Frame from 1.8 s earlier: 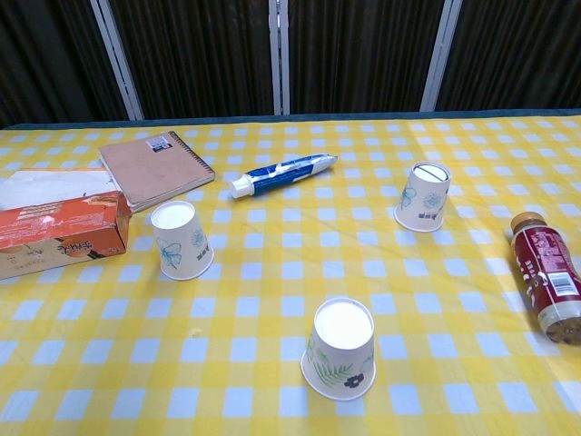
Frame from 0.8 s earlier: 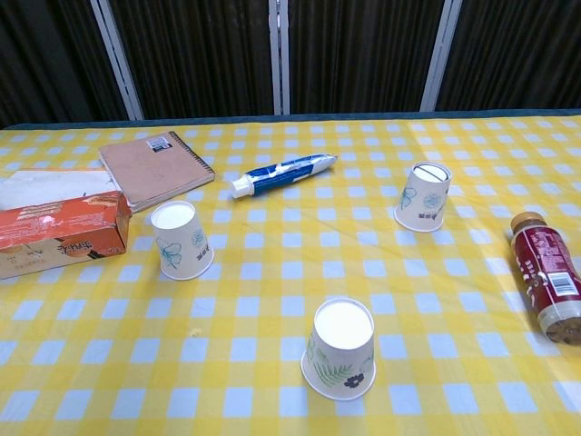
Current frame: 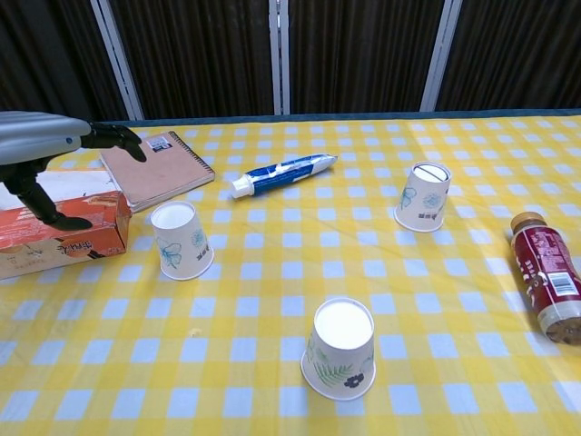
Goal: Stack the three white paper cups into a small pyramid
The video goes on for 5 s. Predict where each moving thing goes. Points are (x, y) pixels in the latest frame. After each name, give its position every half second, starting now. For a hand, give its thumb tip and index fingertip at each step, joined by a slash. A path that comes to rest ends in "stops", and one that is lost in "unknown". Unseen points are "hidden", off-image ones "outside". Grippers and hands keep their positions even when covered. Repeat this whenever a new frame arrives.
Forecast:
white paper cup with blue flowers: (182, 241) (182, 241) (175, 242) (192, 251) (223, 281) (241, 319) (251, 346) (260, 355) stops
left robot hand: (90, 224)/(143, 160) (143, 242)/(191, 188) (151, 242)/(185, 205) (169, 252)/(203, 220) (194, 282)/(236, 248) (210, 319)/(256, 284) (214, 342)/(277, 289) (211, 343)/(302, 253) outside outside outside
right robot hand: outside outside outside outside outside outside outside outside outside (563, 169)/(515, 77) (504, 179)/(462, 105)

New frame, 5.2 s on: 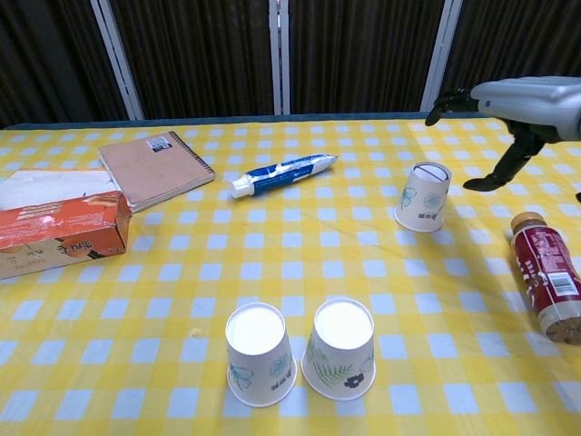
white paper cup with black-lined base: (423, 198) (423, 198) (423, 198) (420, 195) (418, 172) (398, 181) (372, 233) (337, 264) (311, 282) (310, 279) (317, 289)
right robot hand: (465, 185)/(428, 124) (448, 196)/(416, 138) (451, 201)/(427, 158) (442, 193)/(428, 160) (445, 169)/(431, 128) (437, 176)/(412, 124) (420, 225)/(379, 169) (385, 255)/(342, 200) (359, 274)/(317, 221) (354, 273)/(315, 221) (358, 282)/(319, 233)

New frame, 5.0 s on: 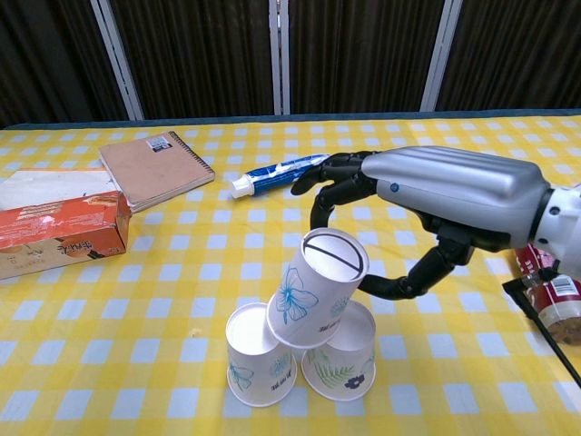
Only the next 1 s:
white paper cup with black-lined base: (317, 289) (318, 299) (305, 296)
right robot hand: (358, 282)/(319, 233) (362, 294)/(320, 241) (365, 296)/(298, 218)

